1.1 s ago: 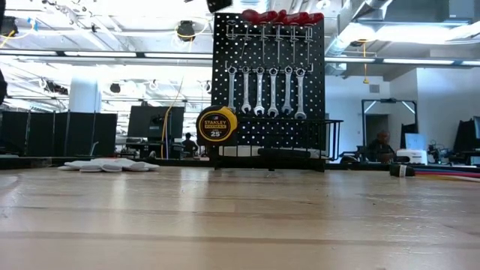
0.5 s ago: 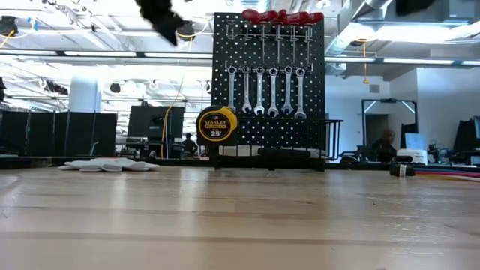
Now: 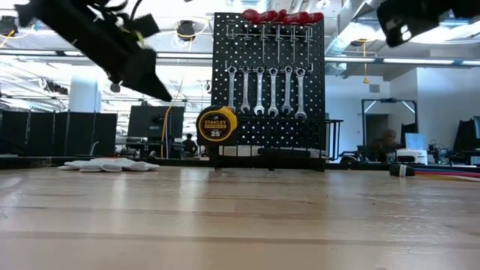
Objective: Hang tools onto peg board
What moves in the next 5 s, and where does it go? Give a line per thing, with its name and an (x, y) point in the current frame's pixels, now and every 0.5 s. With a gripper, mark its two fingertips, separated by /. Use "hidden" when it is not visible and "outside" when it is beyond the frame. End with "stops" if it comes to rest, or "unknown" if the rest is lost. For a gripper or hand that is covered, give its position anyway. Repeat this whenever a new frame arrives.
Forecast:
robot's left gripper: (168, 97)/(172, 99) (158, 34)/(158, 32) (156, 36)/(156, 36) (132, 49)/(132, 49) (128, 73)/(128, 73) (124, 73)/(124, 73) (123, 69)/(123, 69) (118, 65)/(118, 65) (120, 64)/(120, 64) (119, 70)/(119, 70) (117, 68)/(117, 68)
robot's right gripper: outside/(386, 8) outside outside outside (406, 31)/(405, 32) (406, 45)/(406, 46) (416, 39)/(415, 40) (439, 29)/(438, 30) (419, 27)/(418, 28) (391, 54)/(389, 55) (396, 53)/(394, 55)

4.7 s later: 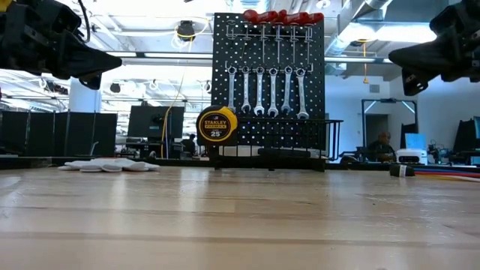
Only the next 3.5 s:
robot's left gripper: (119, 70)/(119, 70) (111, 59)/(111, 59) stops
robot's right gripper: (391, 59)/(390, 60) (399, 51)/(397, 53) (390, 57)/(388, 59) stops

